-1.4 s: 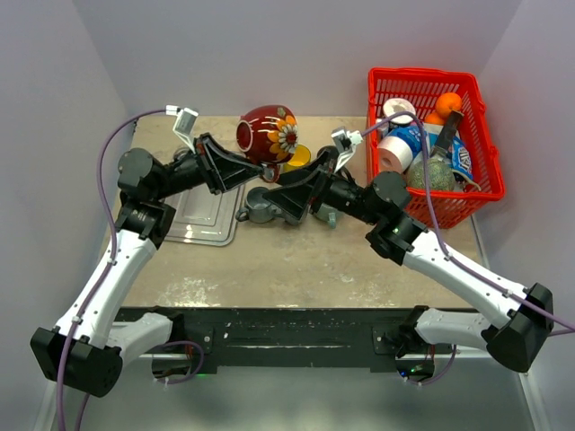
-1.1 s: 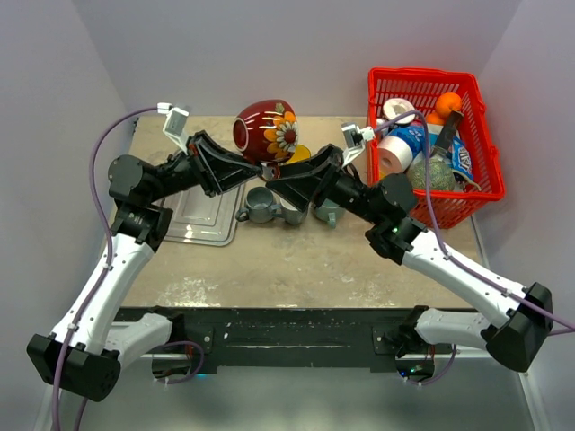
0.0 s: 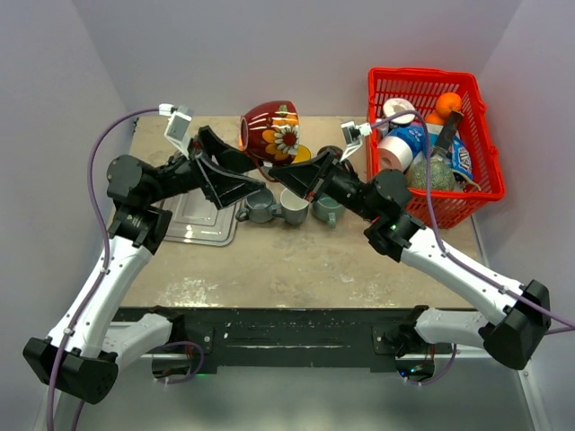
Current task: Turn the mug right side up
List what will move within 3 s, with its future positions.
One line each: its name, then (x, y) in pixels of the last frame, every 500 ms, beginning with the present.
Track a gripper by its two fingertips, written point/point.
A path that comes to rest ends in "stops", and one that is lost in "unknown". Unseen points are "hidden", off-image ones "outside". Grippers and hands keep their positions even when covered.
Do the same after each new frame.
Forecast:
red flowered mug: (270, 134) (304, 185) (339, 236) (338, 243) (336, 249) stops
robot's left gripper: (262, 161)/(264, 182) (216, 133)/(245, 142) (204, 146)/(237, 147) (202, 150)/(235, 149) (202, 151)/(234, 150) (200, 158)/(233, 158) (195, 199)/(227, 199)
robot's right gripper: (270, 171)/(271, 169) (323, 206)/(327, 206) (349, 254)/(353, 254) (349, 270)/(353, 269) (339, 271)/(351, 268) (326, 267)/(355, 262) (334, 205)/(370, 205)

